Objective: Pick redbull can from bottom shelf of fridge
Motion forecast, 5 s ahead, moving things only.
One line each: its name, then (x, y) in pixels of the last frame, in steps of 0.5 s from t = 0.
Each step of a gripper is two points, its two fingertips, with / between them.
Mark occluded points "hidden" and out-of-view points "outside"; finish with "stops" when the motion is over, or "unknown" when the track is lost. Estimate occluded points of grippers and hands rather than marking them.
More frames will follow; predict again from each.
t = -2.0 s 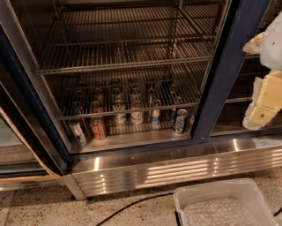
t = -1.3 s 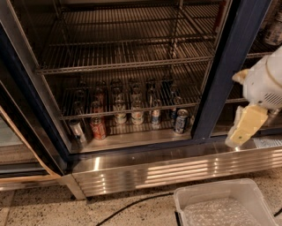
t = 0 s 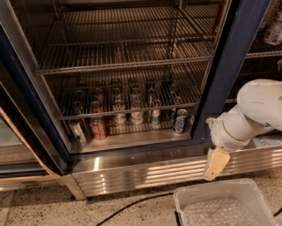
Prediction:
robot gripper: (207, 179)/(206, 121) (195, 183)/(199, 131) (186, 182)/(193, 134) (179, 178)/(187, 135) (174, 173)/(183, 132) (172, 166)/(185, 128) (170, 166)/(185, 128) (168, 171)/(185, 132) (165, 175)/(186, 136) (163, 175)/(184, 136) (162, 171)/(180, 138)

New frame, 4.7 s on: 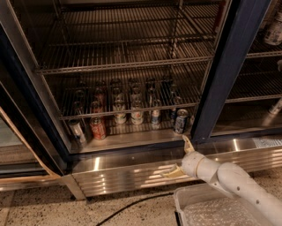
robot gripper: (162, 175)/(183, 136) (162, 169)/(178, 139) (160, 164)/(174, 139) (157, 158)/(171, 137) (154, 153)/(169, 134) (152, 150)/(168, 134) (151, 148)/(167, 134) (150, 145)/(167, 131) (148, 140)/(167, 125) (147, 135)/(165, 122) (147, 135)/(164, 122)

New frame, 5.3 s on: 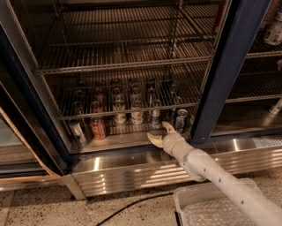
robot gripper: (148, 134)/(163, 122) (147, 128)/(158, 120) (146, 124)/(154, 115) (145, 124)/(157, 115) (143, 125)/(158, 115) (143, 125)/(157, 116) (147, 123)/(154, 119) (147, 123)/(155, 119) (147, 123)/(156, 119) (148, 122)/(158, 118) (149, 122)/(159, 117)

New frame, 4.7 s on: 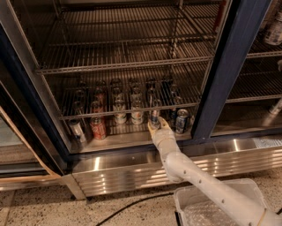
robot gripper: (149, 122)/(159, 117) (150, 122)/(159, 117) (147, 121)/(163, 115) (146, 121)/(166, 114) (147, 117)/(165, 112) (148, 112)/(166, 107) (148, 109)/(165, 104) (149, 107)/(165, 103) (149, 107)/(166, 102) (148, 107)/(167, 102) (147, 107)/(167, 102)

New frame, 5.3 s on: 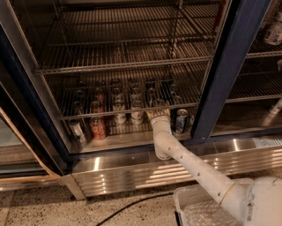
Red Bull can: (158, 110) (156, 110) (156, 110) (156, 110) (158, 111) (158, 112) (156, 117) (156, 122) (157, 125) (158, 125) (161, 123)
robot gripper: (146, 107)/(168, 102) (148, 107)/(164, 103) (149, 106)/(161, 103) (150, 107)/(162, 104) (152, 109)/(164, 105) (151, 111)/(163, 106) (149, 115)/(161, 110) (149, 119)/(160, 113) (149, 123)/(160, 117) (150, 123)/(162, 116) (152, 121)/(165, 113)

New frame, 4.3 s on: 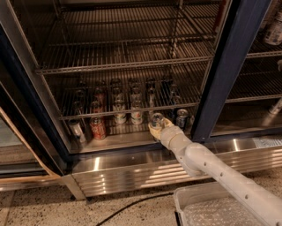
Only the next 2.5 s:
Red Bull can: (157, 126) (160, 124) (162, 122) (162, 120) (161, 121) (156, 124)
robot gripper: (149, 124)/(161, 117) (152, 122)/(164, 114) (153, 121)/(166, 112) (153, 120)/(166, 110) (152, 121)/(165, 111) (146, 127)/(159, 115)

